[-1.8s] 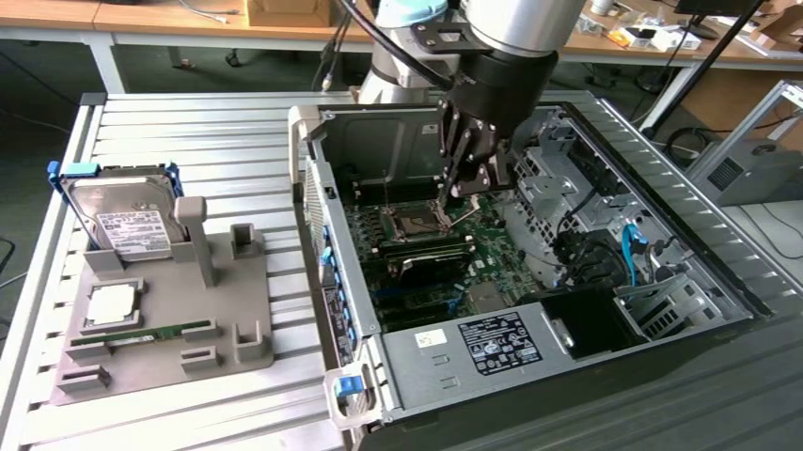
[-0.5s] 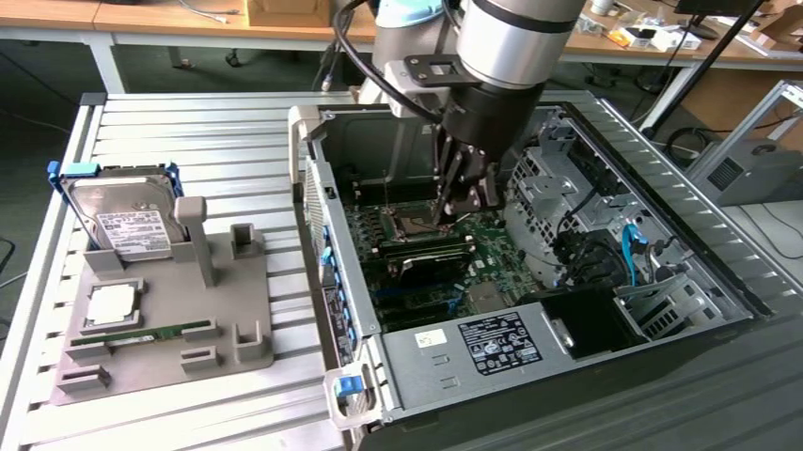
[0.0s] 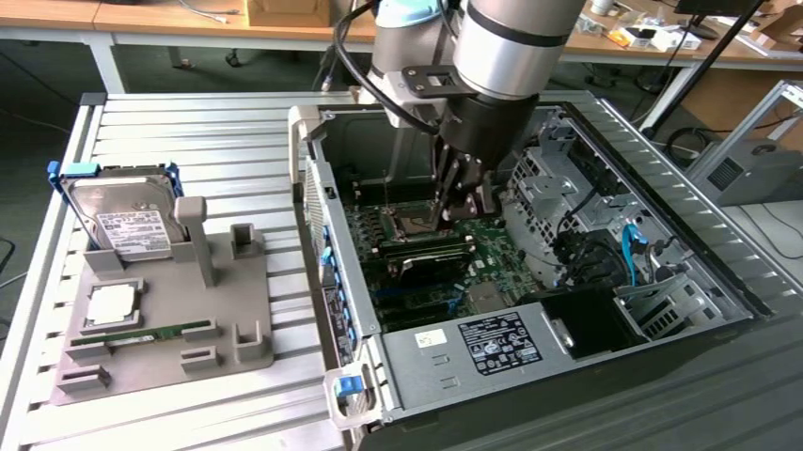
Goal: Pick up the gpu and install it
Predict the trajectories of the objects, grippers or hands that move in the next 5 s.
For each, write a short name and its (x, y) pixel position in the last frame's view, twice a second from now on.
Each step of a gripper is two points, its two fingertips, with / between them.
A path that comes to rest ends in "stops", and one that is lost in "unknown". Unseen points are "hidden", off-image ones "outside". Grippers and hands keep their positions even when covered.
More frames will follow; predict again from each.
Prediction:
gripper: (458, 202)/(458, 202) (456, 207)/(456, 208) (454, 213)/(455, 213) (452, 218)/(453, 218) (451, 222)/(451, 222) (448, 220)/(448, 220) (446, 221)/(446, 221) (444, 225)/(444, 225) stops

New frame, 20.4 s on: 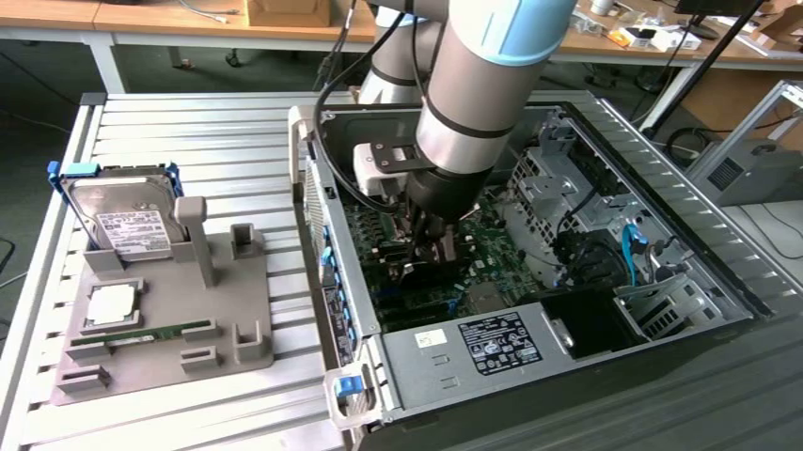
gripper: (432, 238)/(432, 239) (431, 238)/(431, 239) (430, 239)/(430, 239) (430, 237)/(431, 238) (431, 234)/(432, 234) (432, 232)/(432, 232) (434, 226)/(434, 226) (434, 225)/(434, 225) (425, 226)/(426, 226) (414, 227)/(414, 228) (409, 227)/(409, 227)

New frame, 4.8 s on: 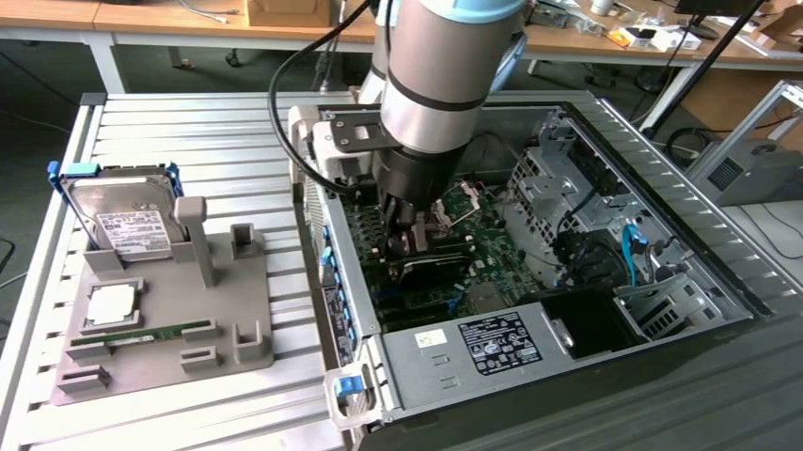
gripper: (410, 227)/(410, 228) (407, 226)/(407, 227) (405, 226)/(405, 226) (402, 226)/(402, 226) (397, 227)/(397, 227) (393, 227)/(393, 227) (387, 228)/(388, 228) stops

